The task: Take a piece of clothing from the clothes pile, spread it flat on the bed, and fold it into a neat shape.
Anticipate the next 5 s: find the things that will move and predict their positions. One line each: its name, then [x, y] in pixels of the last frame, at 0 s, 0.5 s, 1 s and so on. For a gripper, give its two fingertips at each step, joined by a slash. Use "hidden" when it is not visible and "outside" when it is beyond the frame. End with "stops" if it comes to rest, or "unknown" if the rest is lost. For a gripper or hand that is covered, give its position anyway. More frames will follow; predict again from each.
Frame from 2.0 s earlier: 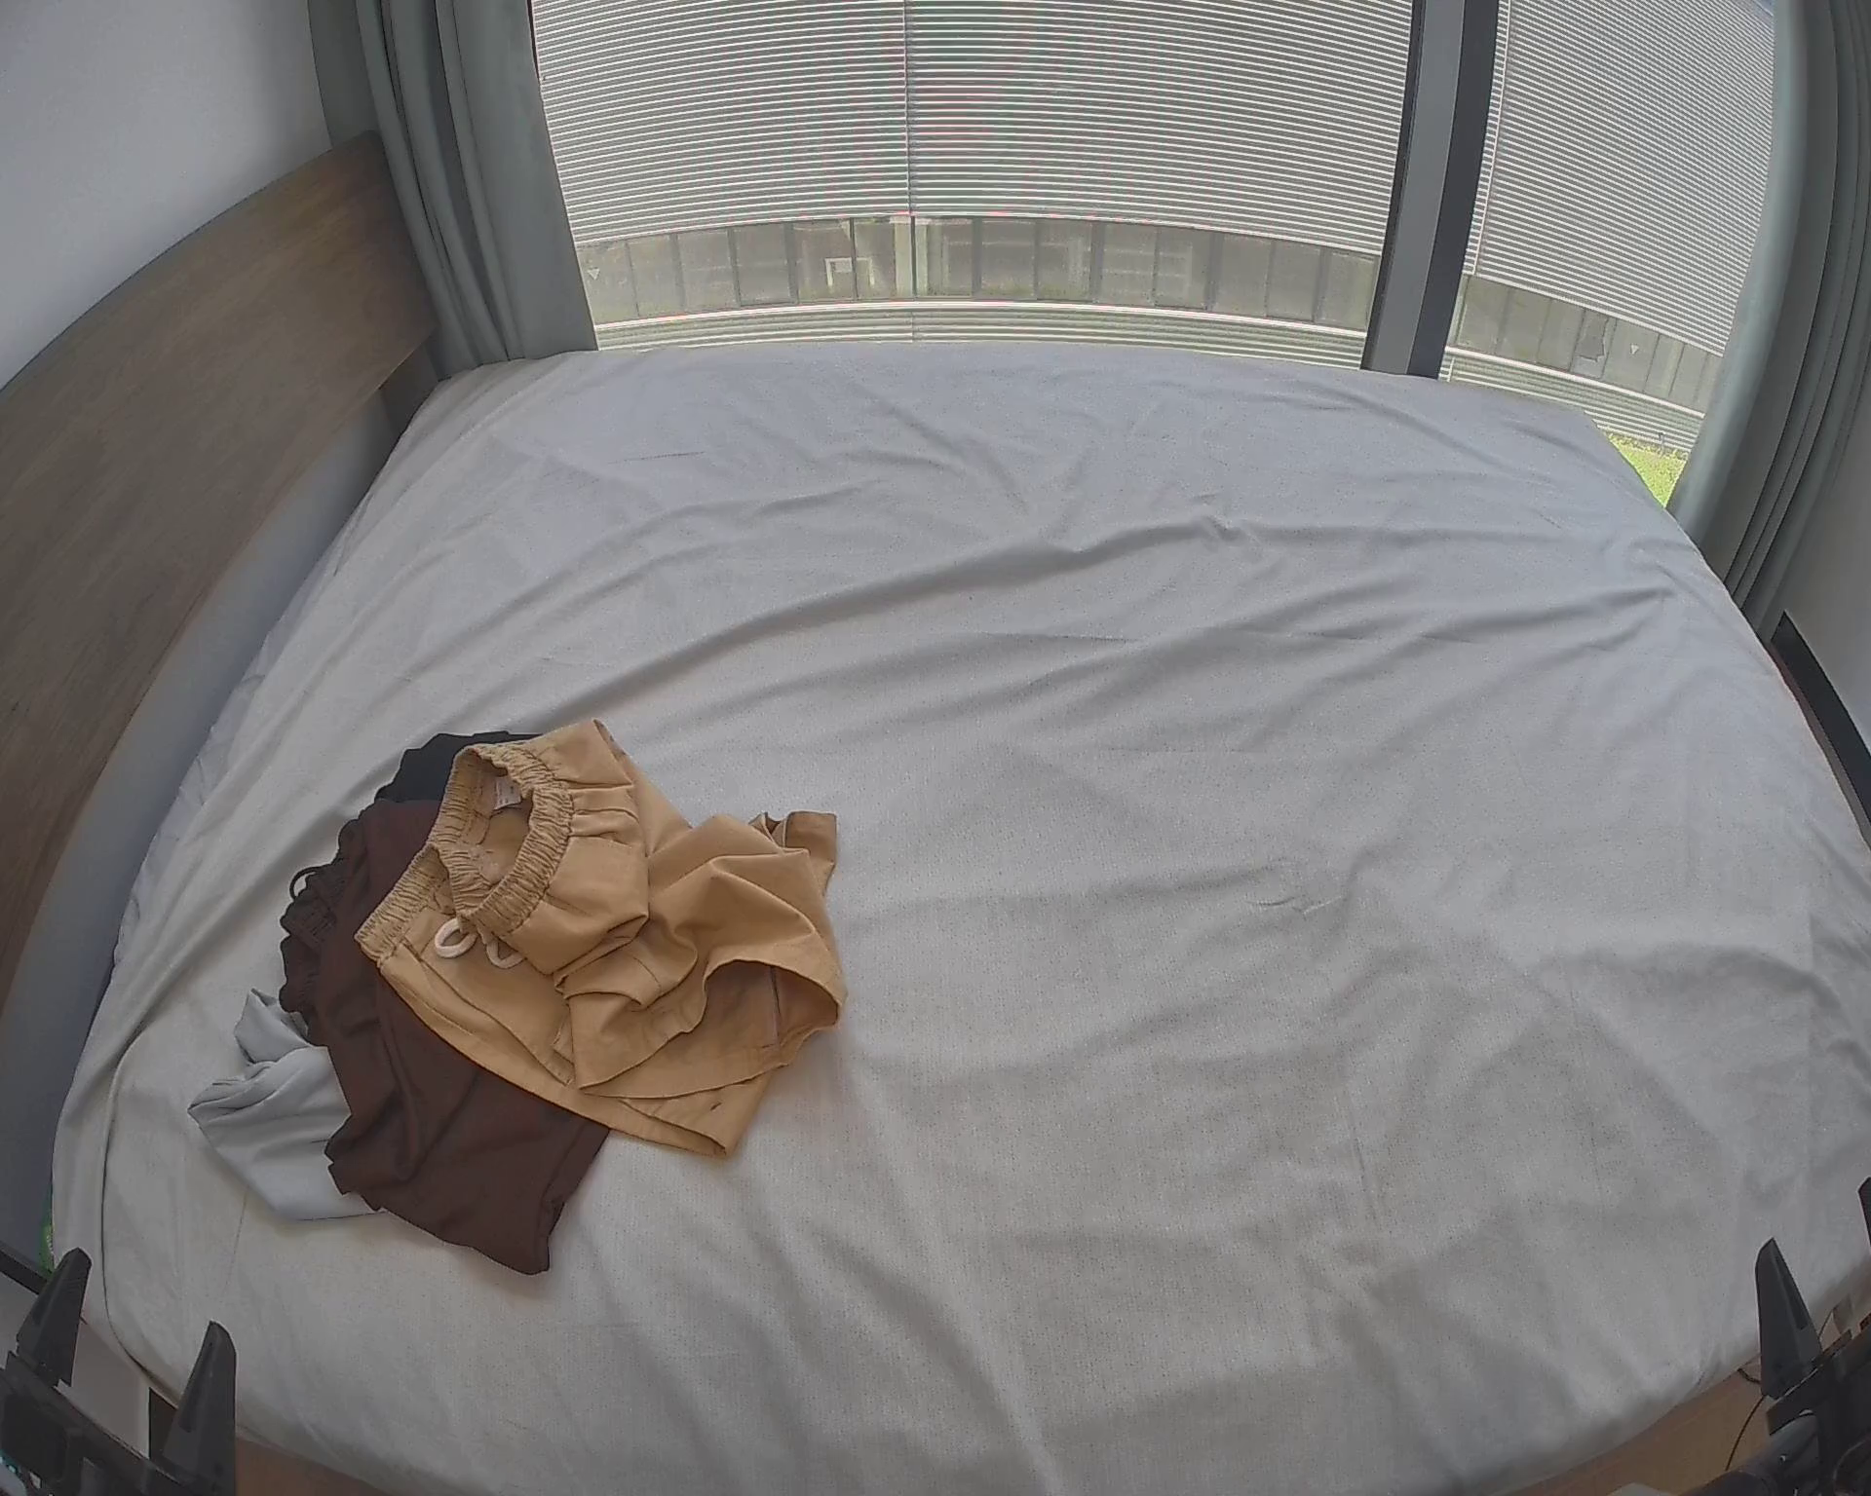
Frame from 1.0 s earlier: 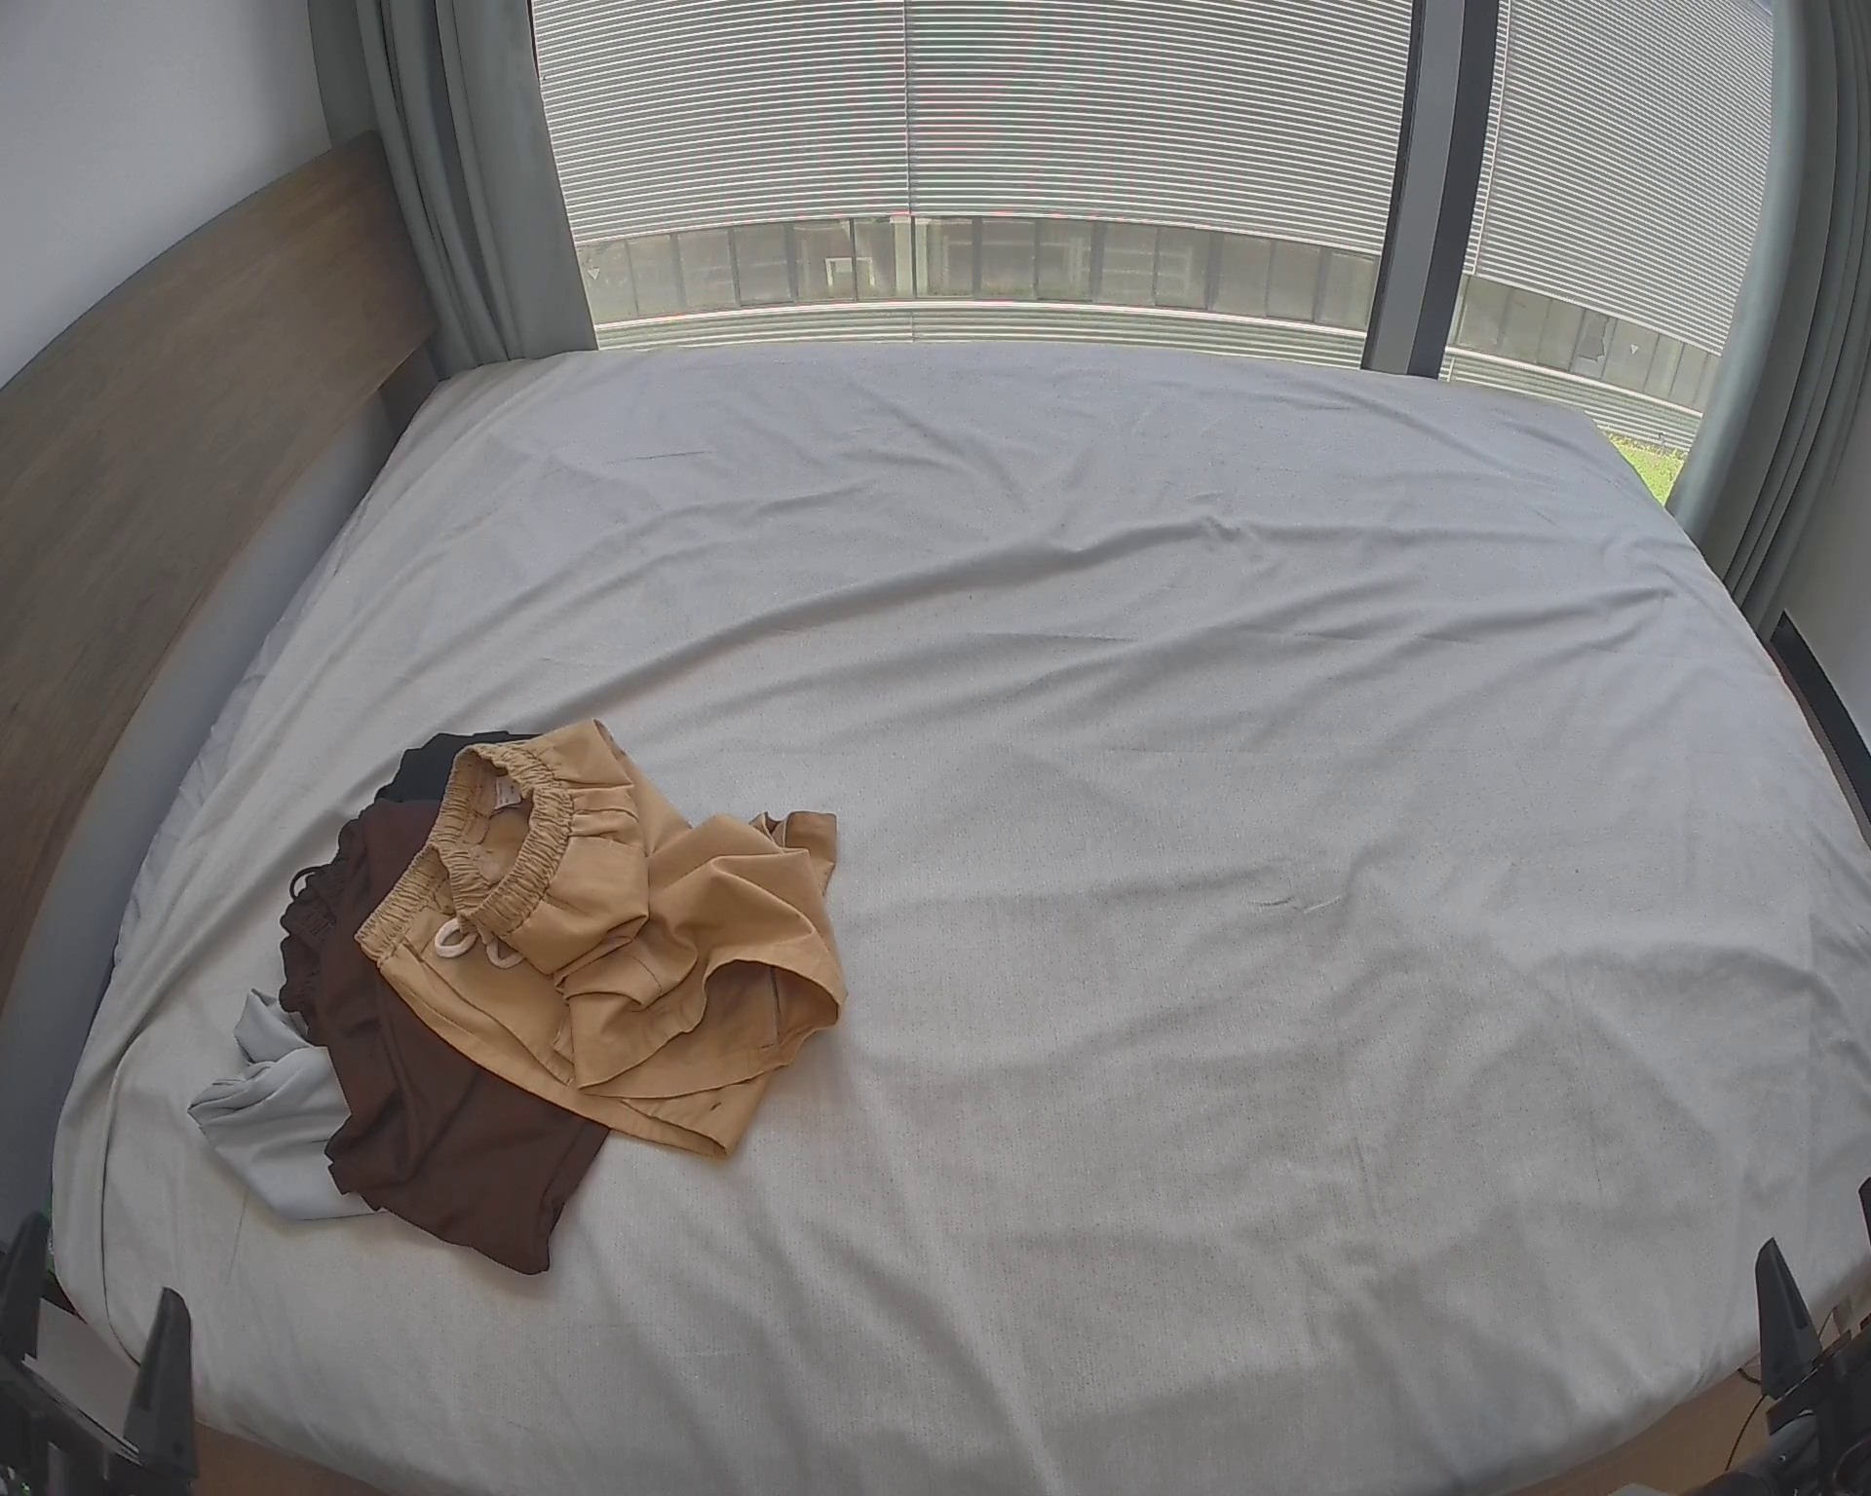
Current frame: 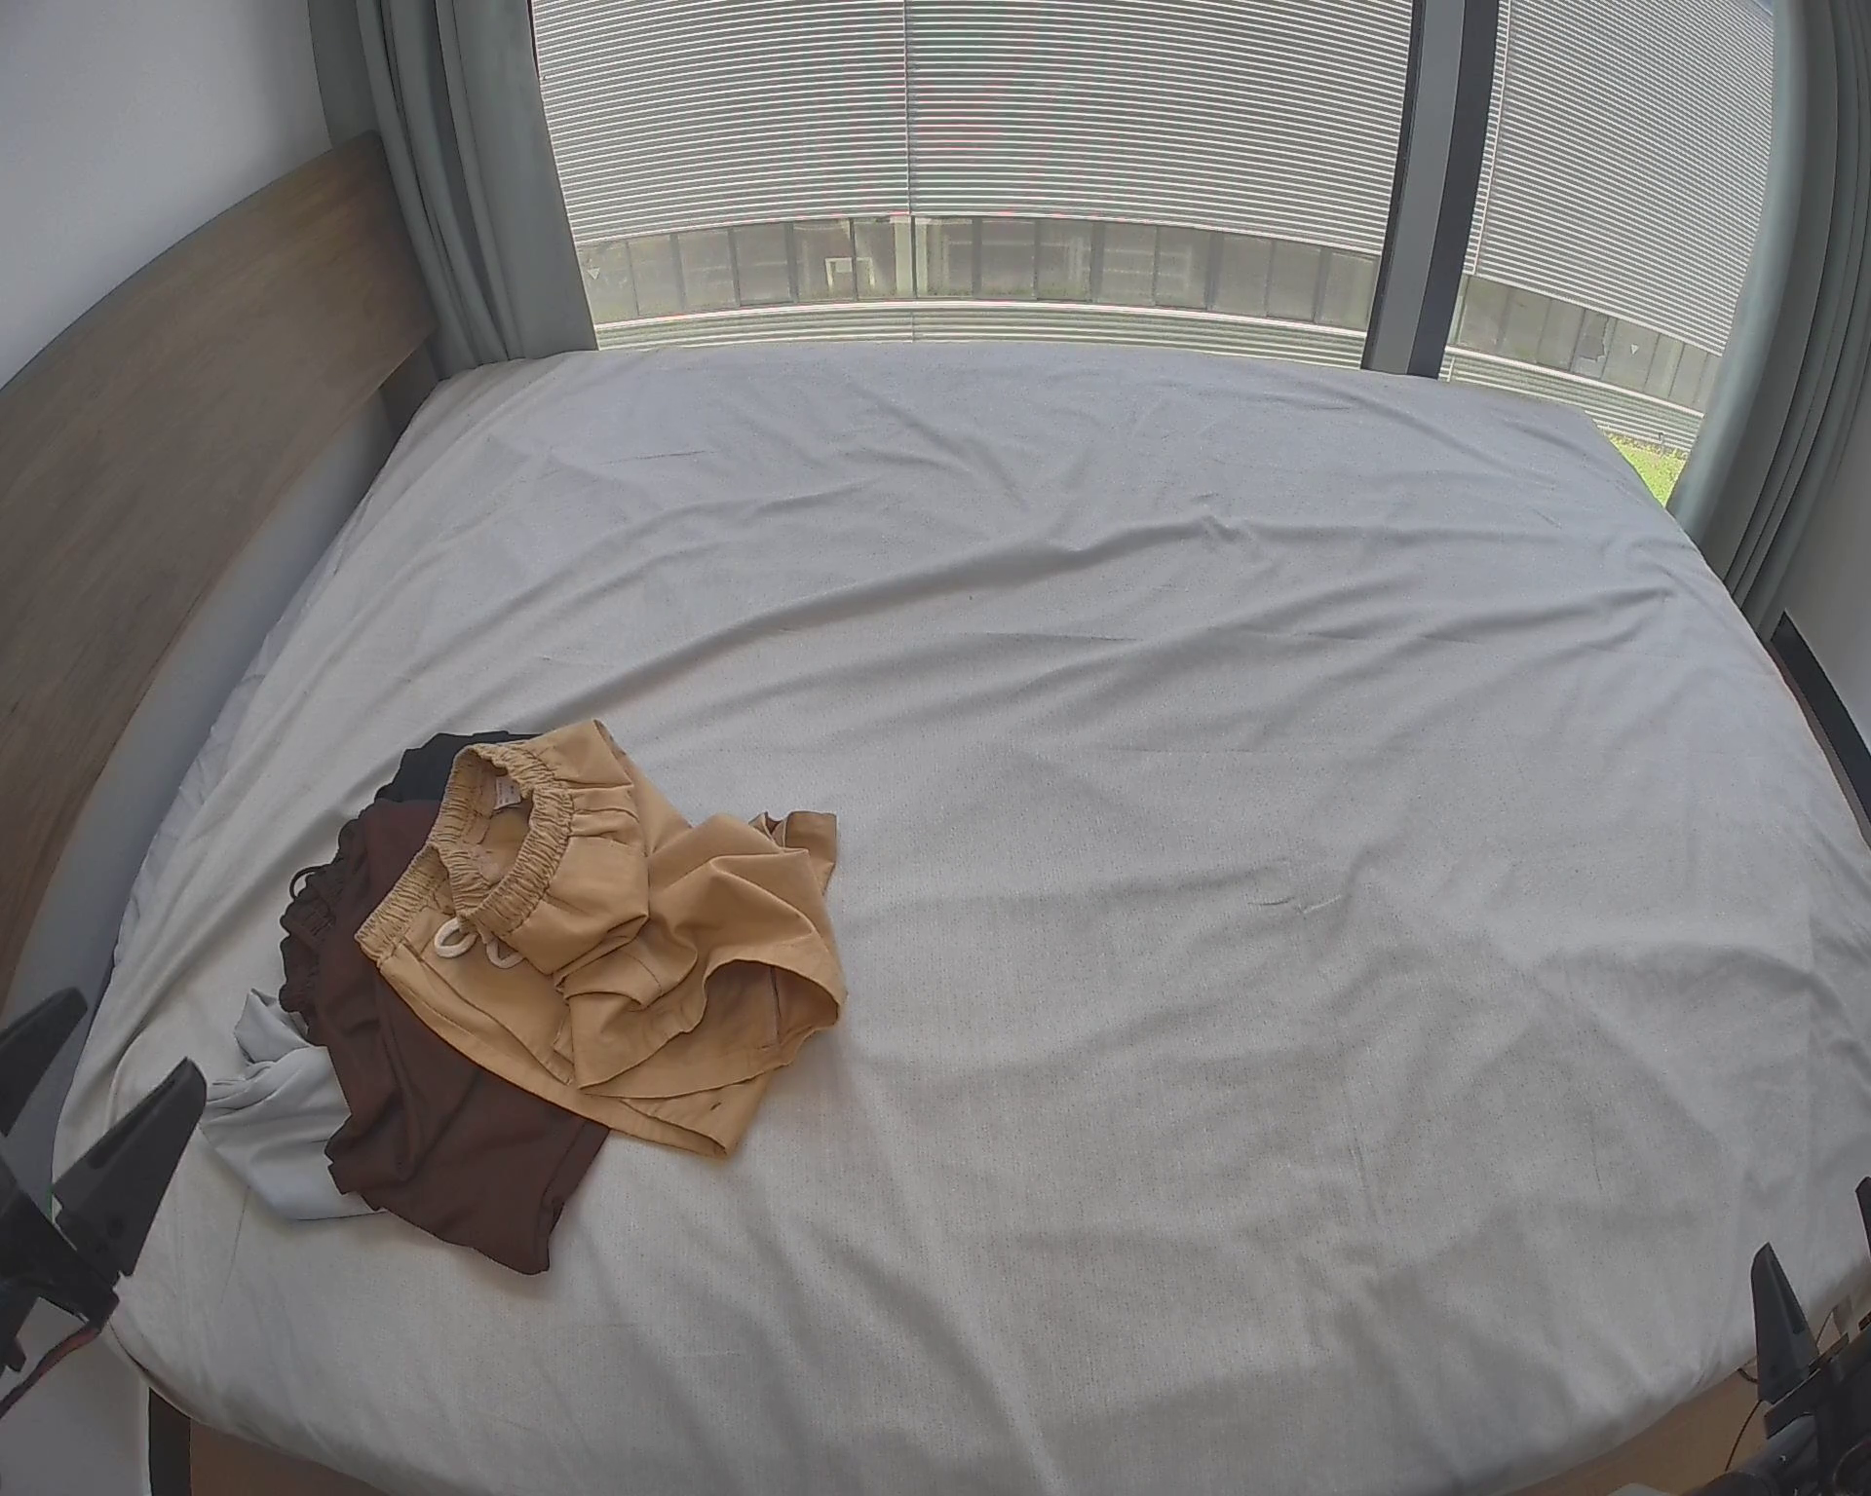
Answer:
robot's left gripper: [80, 999]/[189, 1075] [200, 878]/[312, 891] [301, 833]/[422, 813] [346, 821]/[469, 794] [376, 816]/[492, 779] [432, 805]/[543, 767] [473, 810]/[579, 771] [503, 823]/[605, 787] [530, 821]/[627, 782] [549, 826]/[630, 795] [579, 825]/[585, 822]

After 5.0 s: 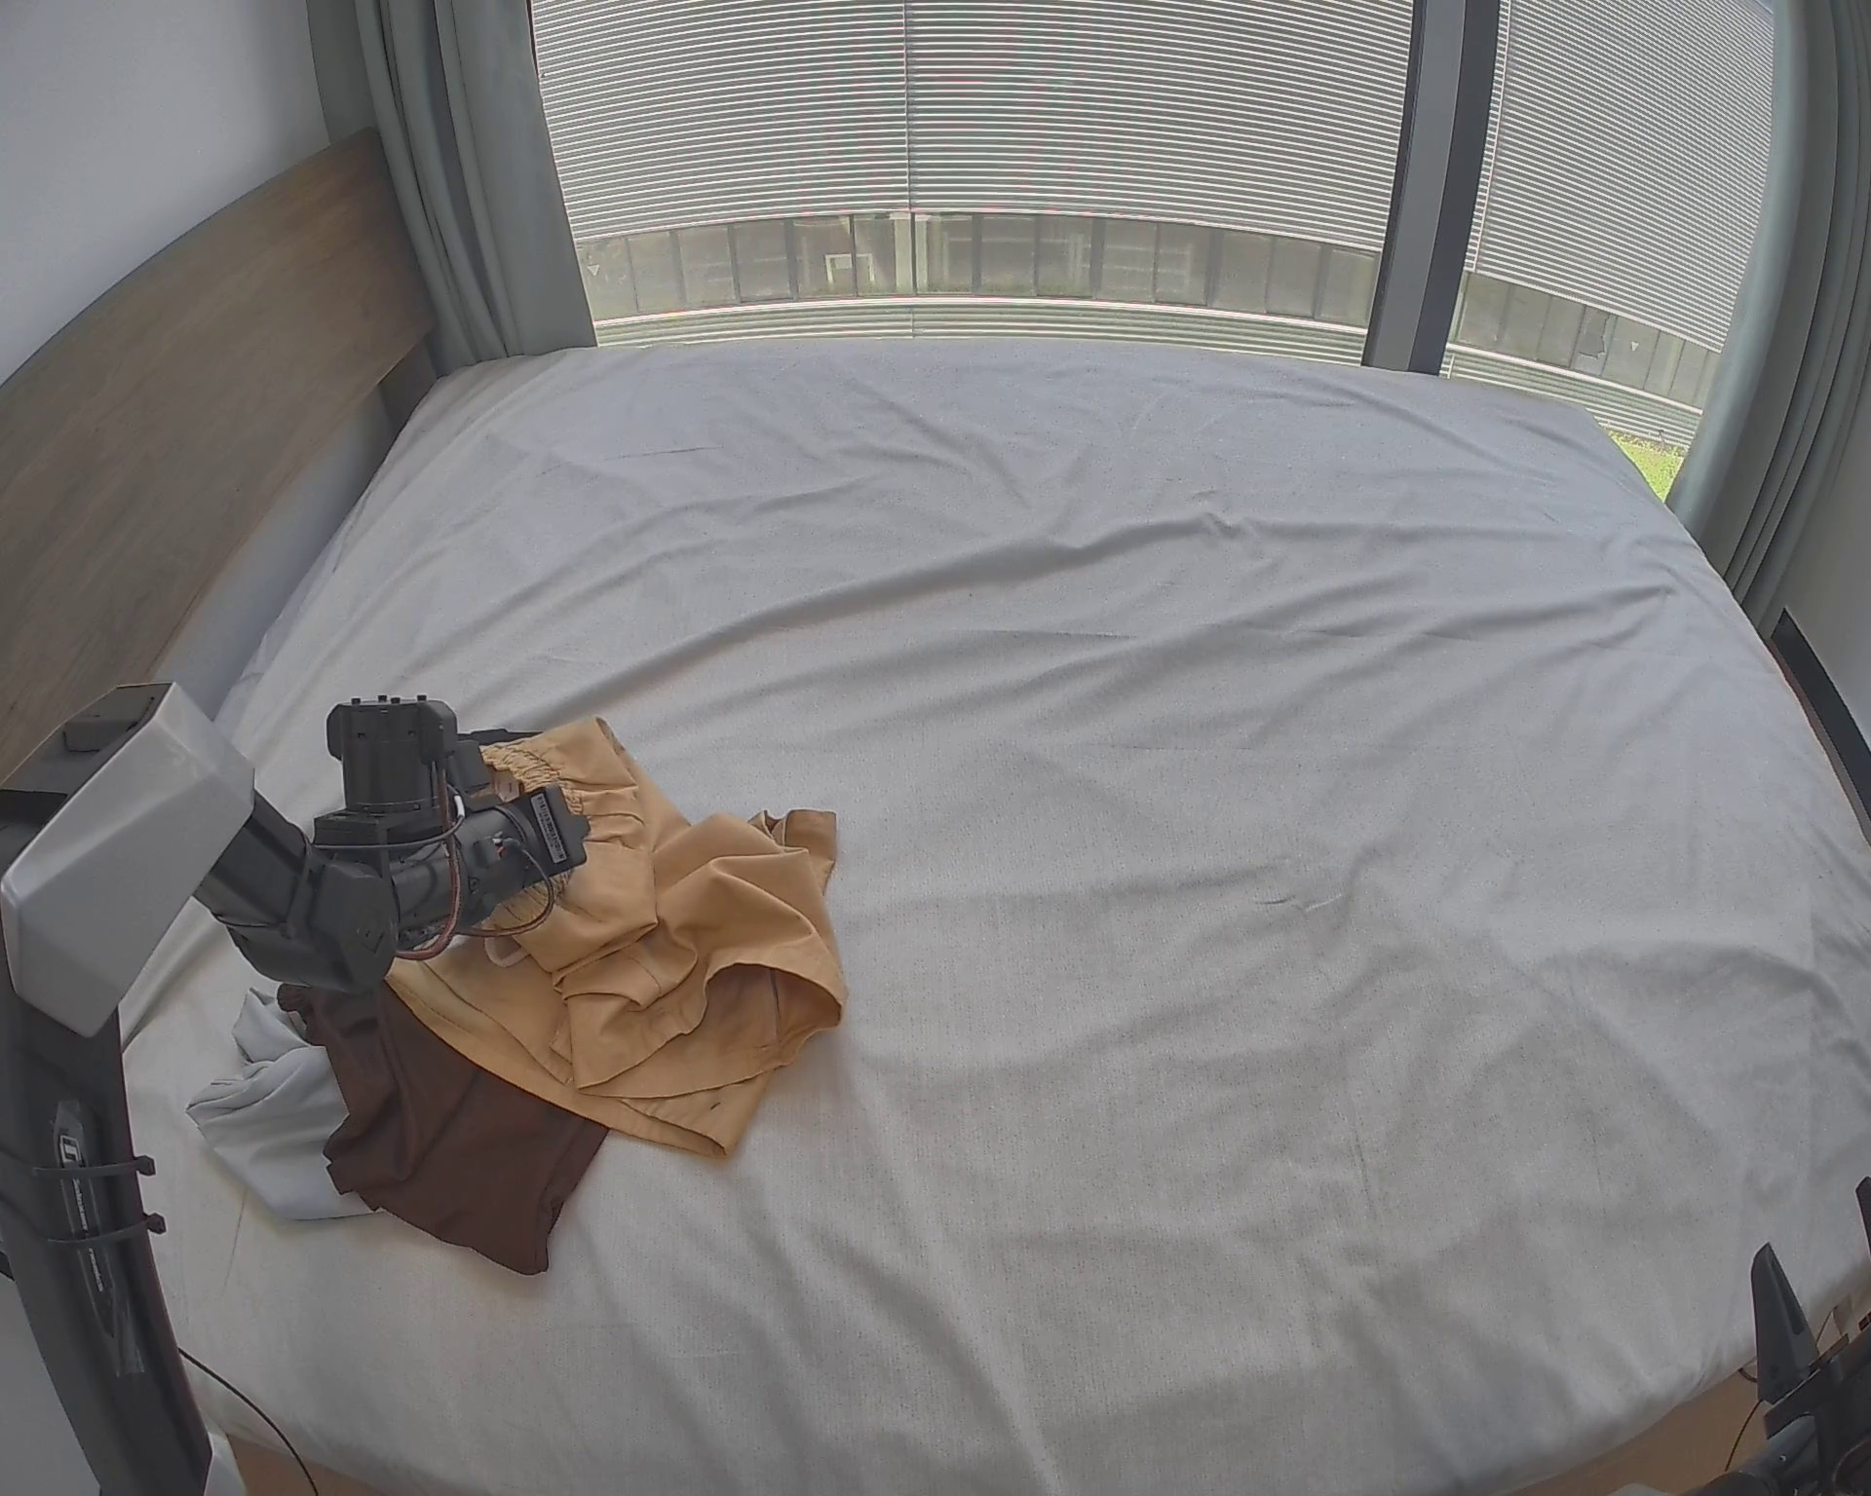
tan drawstring shorts: [617, 944] [626, 938] [631, 932] [637, 920] [649, 923] [676, 925] [722, 931] [795, 945] [879, 960] [951, 955] [972, 968]
robot's left gripper: [579, 825]/[585, 822] [583, 788]/[587, 782] [551, 736]/[553, 728] [549, 705]/[548, 696] [562, 739]/[561, 730] [602, 694]/[600, 685] [718, 702]/[716, 693] [797, 694]/[795, 684] [902, 668]/[899, 657] [1049, 623]/[1046, 609] [1242, 531]/[1237, 513]

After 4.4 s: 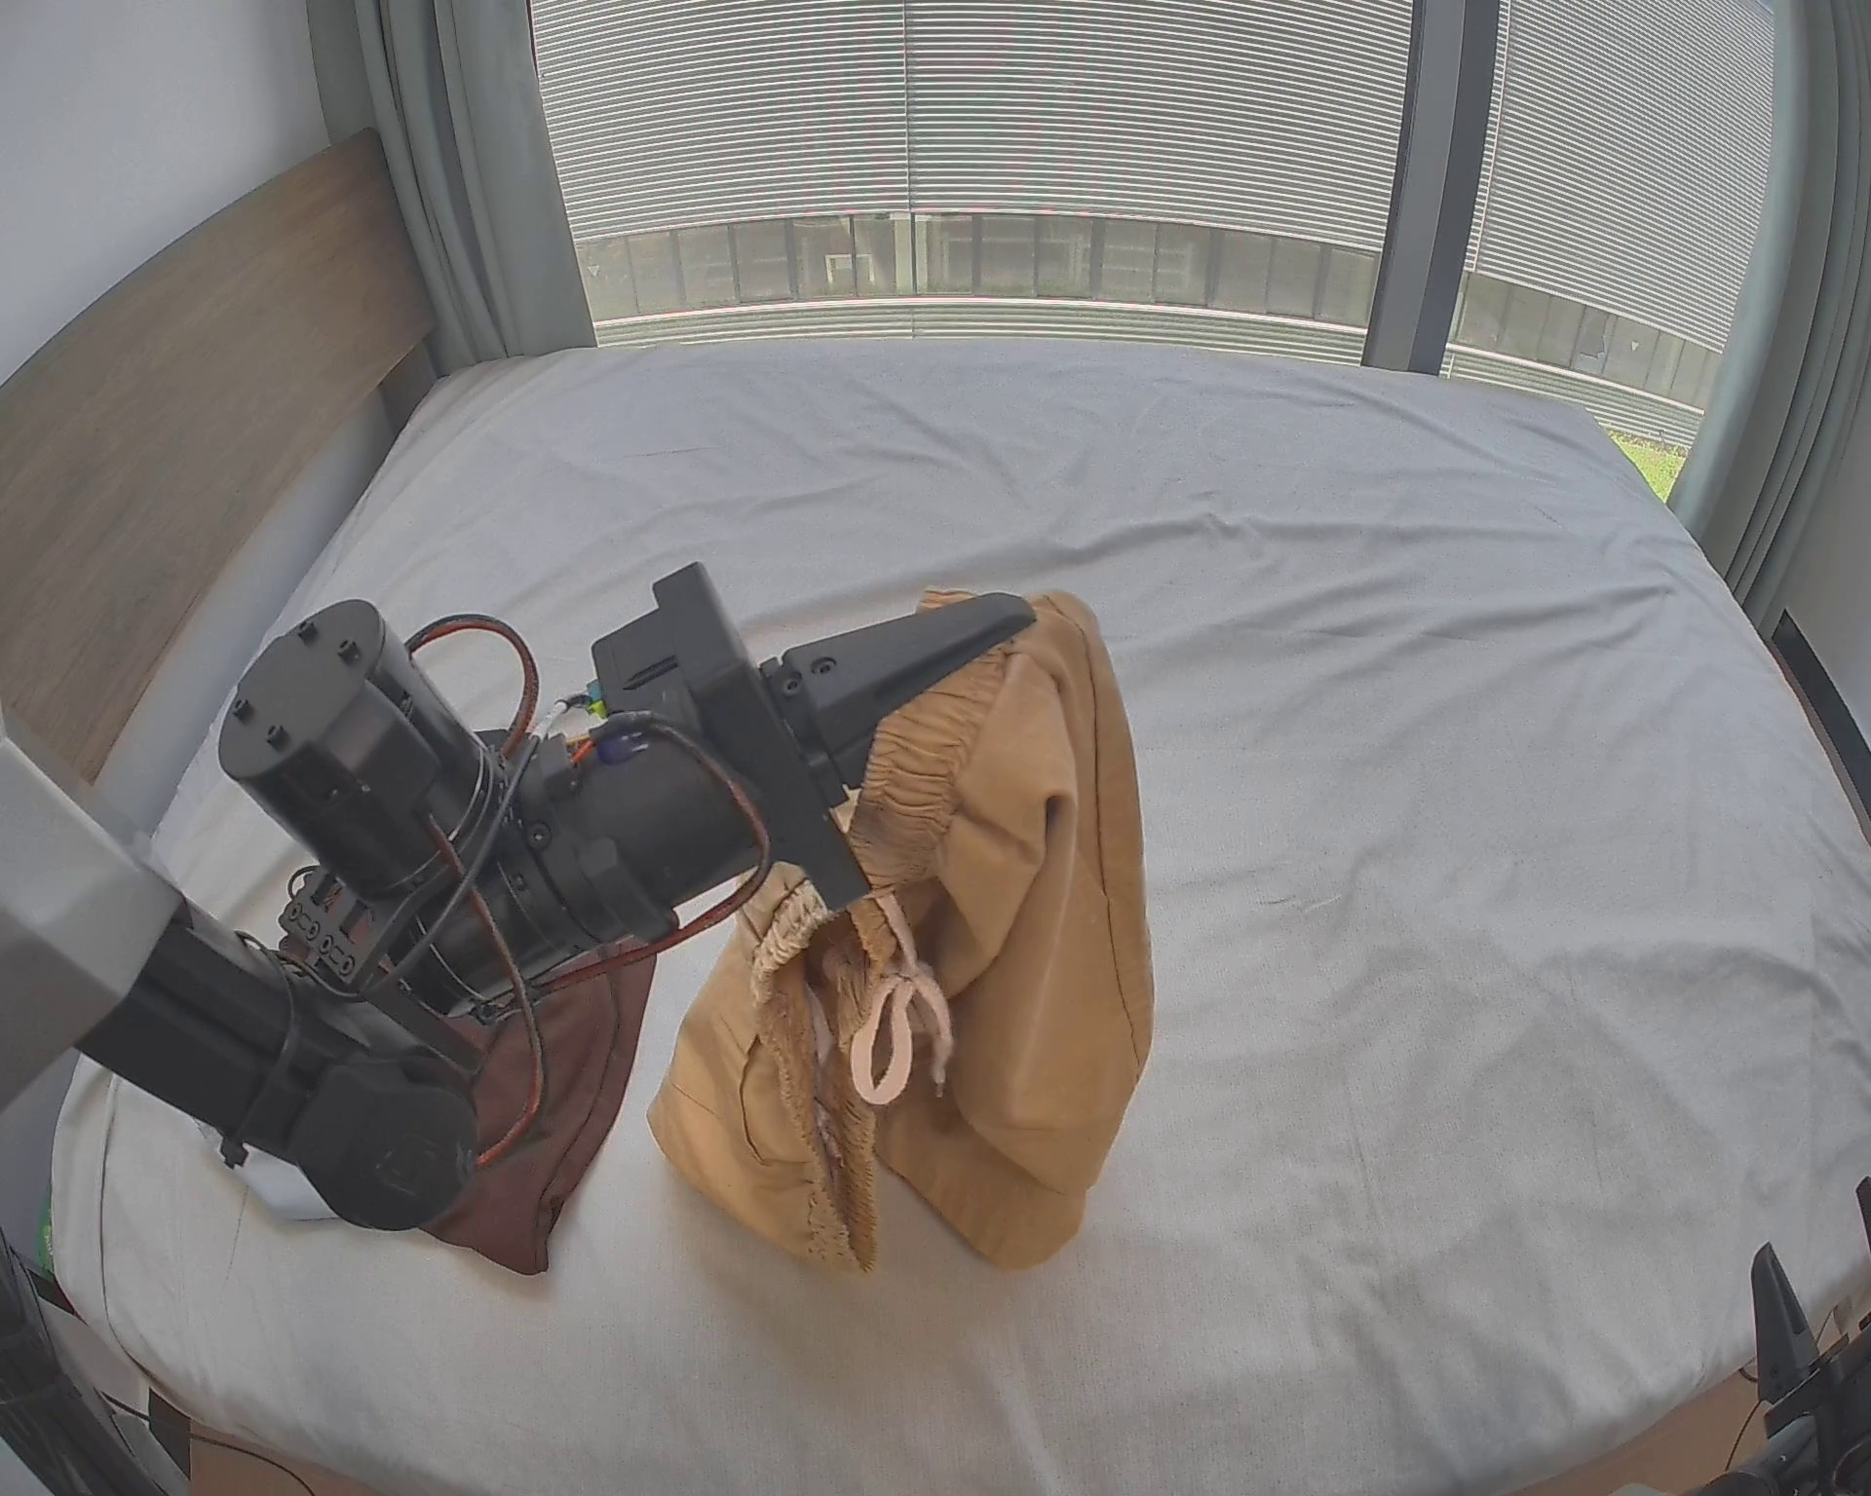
tan drawstring shorts: [947, 953] [968, 965] [989, 978] [1000, 993] [989, 1021] [982, 1026] stops
robot's left gripper: [1018, 621]/[1016, 607] [1192, 555]/[1188, 539] [1180, 516]/[1175, 501] [881, 702]/[880, 693] [792, 805]/[794, 799] [699, 858]/[702, 854] [691, 888]/[695, 885] [688, 880]/[691, 877] [689, 873]/[693, 870] stops
robot's right gripper: [1771, 1239]/[1866, 1178] [1772, 1239]/[1866, 1178] [1772, 1239]/[1867, 1178] [1772, 1239]/[1867, 1178] [1772, 1239]/[1866, 1178] [1771, 1240]/[1866, 1178] [1773, 1238]/[1867, 1177] outside outside [1561, 624]/[1604, 668] [1428, 780]/[1482, 828]

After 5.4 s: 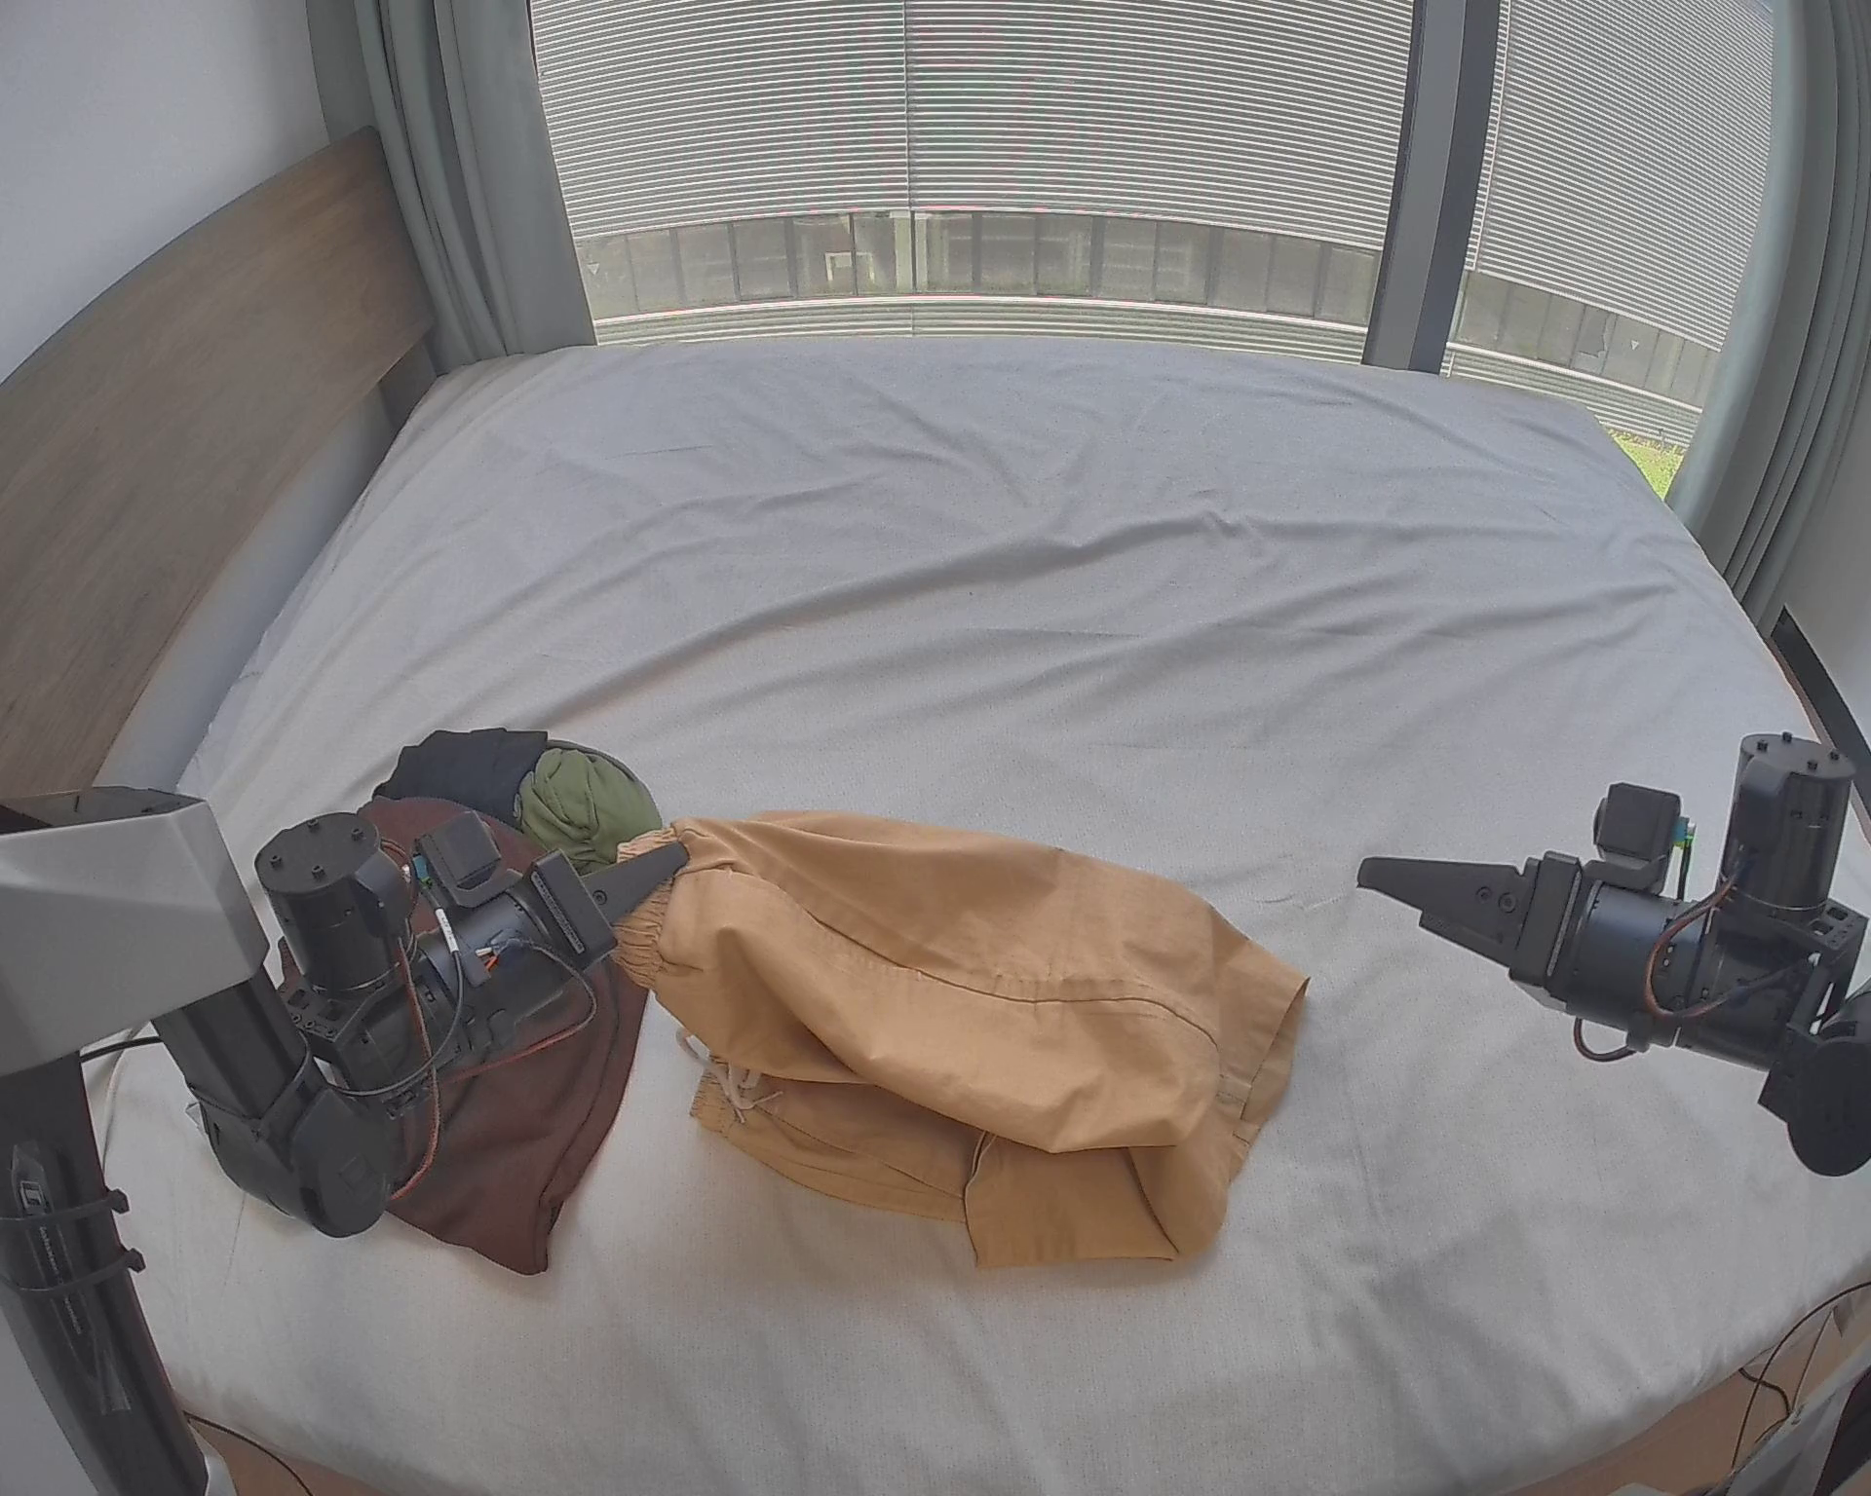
robot's left gripper: [675, 853]/[678, 850] [670, 848]/[674, 845] [652, 835]/[655, 831] [641, 831]/[645, 828] [631, 824]/[634, 821] [627, 825]/[631, 821] [631, 835]/[635, 832] stops
robot's right gripper: [1370, 859]/[1431, 903] [1300, 925]/[1350, 978] [1257, 1021]/[1311, 1076] [1210, 1045]/[1260, 1097] [1189, 1053]/[1241, 1102] [1215, 1075]/[1217, 1077] [1251, 1043]/[1253, 1046] [1290, 1029]/[1292, 1031] [1235, 1011]/[1270, 1054] [1179, 1028]/[1221, 1067] [1125, 1056]/[1172, 1093]

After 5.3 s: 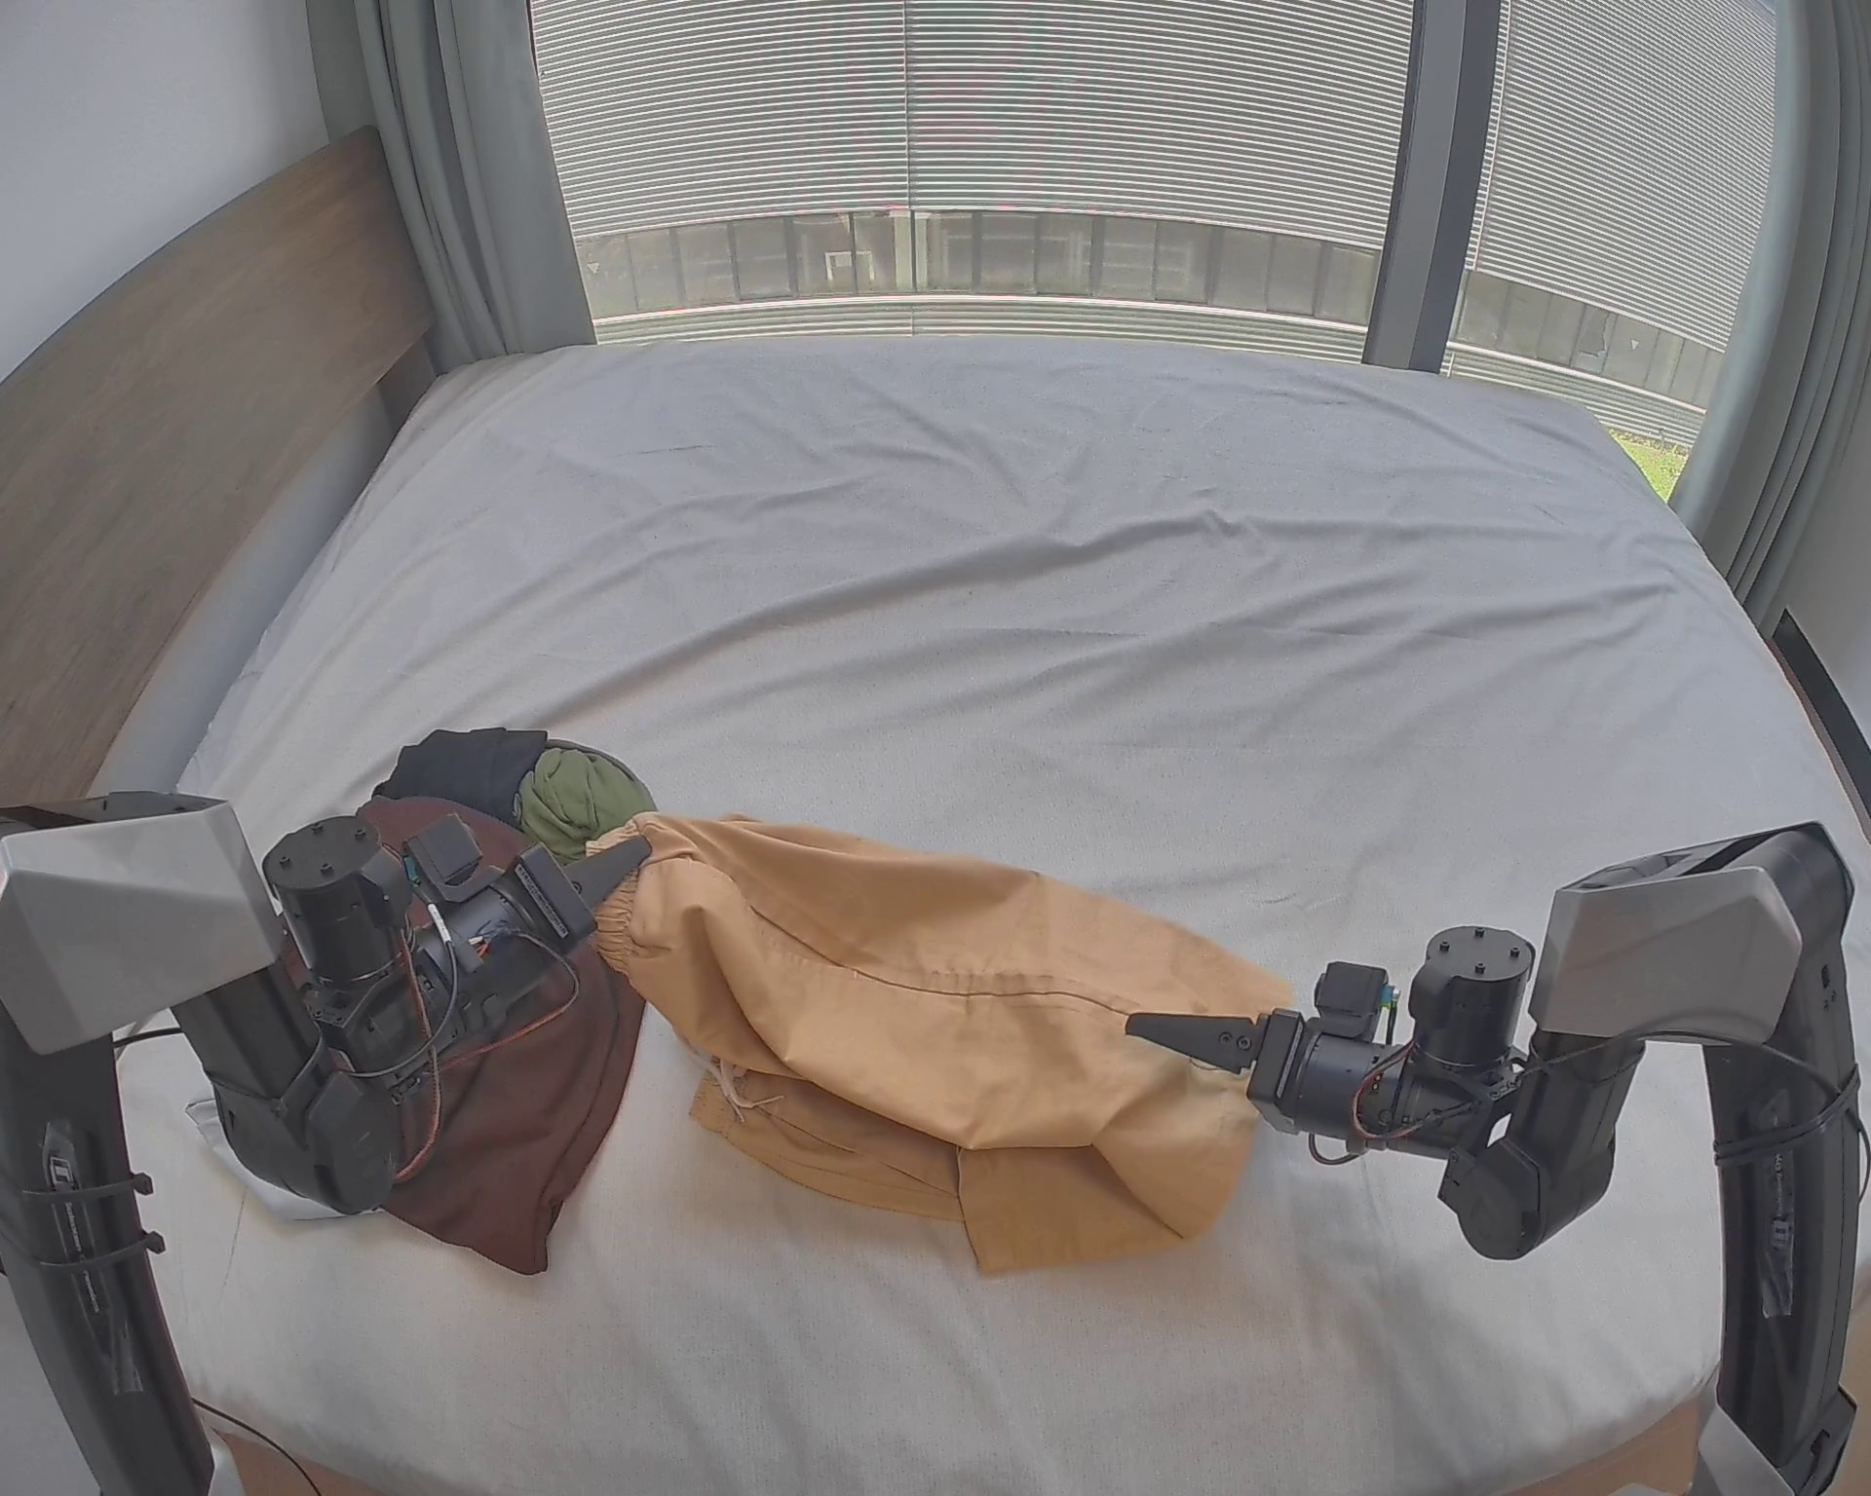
tan drawstring shorts: [950, 1034] [953, 1034] [953, 1034] [953, 1034] [959, 1021] [967, 993] [969, 969] [965, 953] [957, 940] [947, 931] [945, 925]
robot's left gripper: [639, 847]/[642, 843] [641, 854]/[645, 850] [643, 859]/[647, 855] [643, 859]/[647, 855] [641, 843]/[645, 841] [617, 791]/[621, 788] [589, 779]/[593, 777] [562, 792]/[566, 790] [529, 765]/[534, 762] [528, 756]/[533, 753] [537, 742]/[542, 739]
robot's right gripper: [1133, 1020]/[1178, 1059] [1167, 942]/[1204, 988] [1158, 943]/[1196, 988] [1184, 964]/[1186, 967] [1215, 936]/[1218, 937] [1275, 880]/[1278, 882] [1315, 835]/[1317, 835] [1340, 785]/[1342, 786] [1370, 749]/[1371, 750] stops

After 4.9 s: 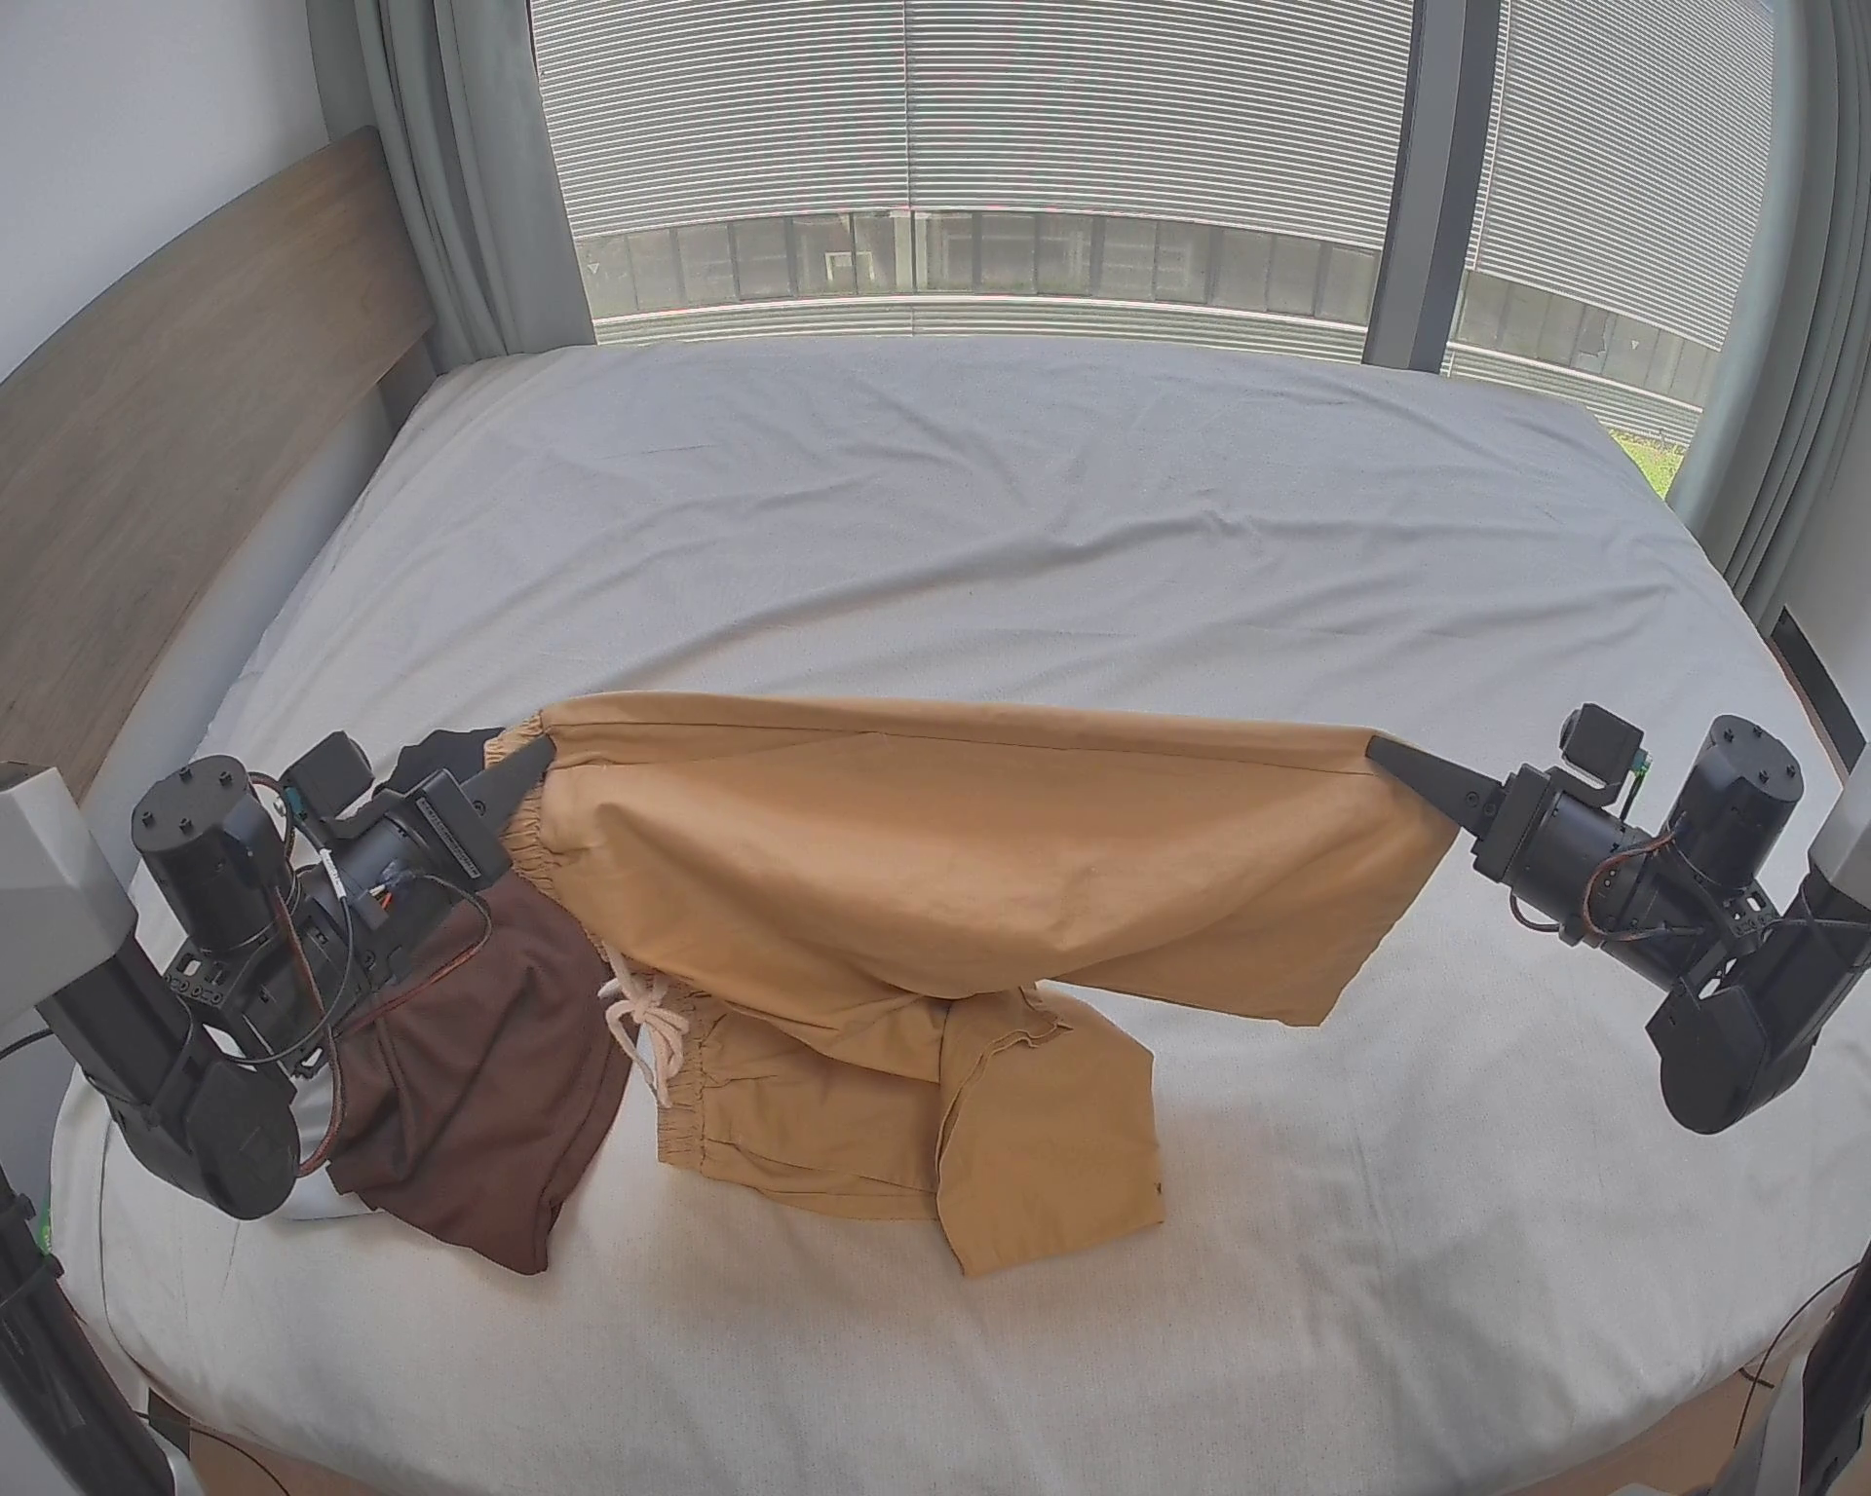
tan drawstring shorts: [947, 926] [935, 920] [937, 922] [938, 922] [940, 919] [944, 916] [937, 919] [909, 951] stops
robot's left gripper: [535, 746]/[540, 743] [550, 728]/[554, 726] [573, 714]/[578, 711] [590, 706]/[595, 703] [603, 710]/[607, 707] [615, 714]/[620, 711] [613, 722]/[635, 709] [585, 738]/[663, 685] [574, 814]/[657, 758] [537, 888]/[629, 840] [543, 961]/[640, 930]
robot's right gripper: [1379, 739]/[1381, 740] [1340, 717]/[1342, 718] [1299, 709]/[1301, 710] [1278, 703]/[1280, 704] [1264, 689]/[1266, 690] [1259, 667]/[1262, 668] [1255, 657]/[1261, 660] [1244, 663]/[1294, 688] [1240, 783]/[1297, 798] [1178, 912]/[1247, 902] [1102, 962]/[1175, 936]

